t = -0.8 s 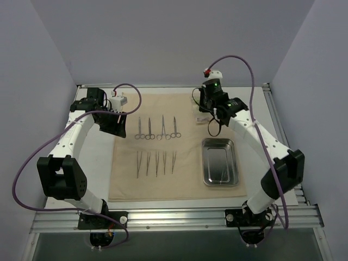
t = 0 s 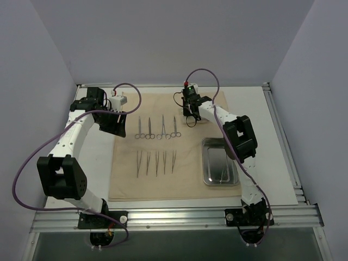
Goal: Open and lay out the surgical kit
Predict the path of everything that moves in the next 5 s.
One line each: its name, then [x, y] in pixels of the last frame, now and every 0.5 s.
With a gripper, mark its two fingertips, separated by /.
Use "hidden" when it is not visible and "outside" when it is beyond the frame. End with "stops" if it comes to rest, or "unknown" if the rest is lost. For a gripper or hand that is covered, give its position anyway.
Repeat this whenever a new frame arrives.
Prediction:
robot's right gripper: [187, 114]/[188, 114] [184, 114]/[189, 114] [195, 101]/[201, 102] [224, 169]/[227, 169] [221, 169]/[224, 170] [221, 169]/[224, 170] [223, 169]/[226, 170] [224, 169]/[227, 171] [224, 169]/[225, 169] [222, 163]/[224, 164] [214, 144]/[216, 144]

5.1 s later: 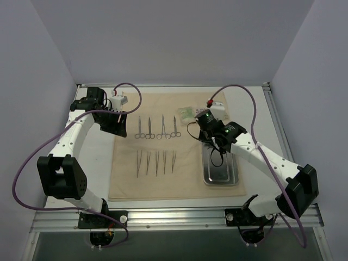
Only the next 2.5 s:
robot's right gripper: [202, 136]/[204, 136] [180, 155]/[181, 155] [180, 157]/[182, 157] [181, 157]/[183, 157] [181, 157]/[185, 156] [185, 132]/[194, 133]

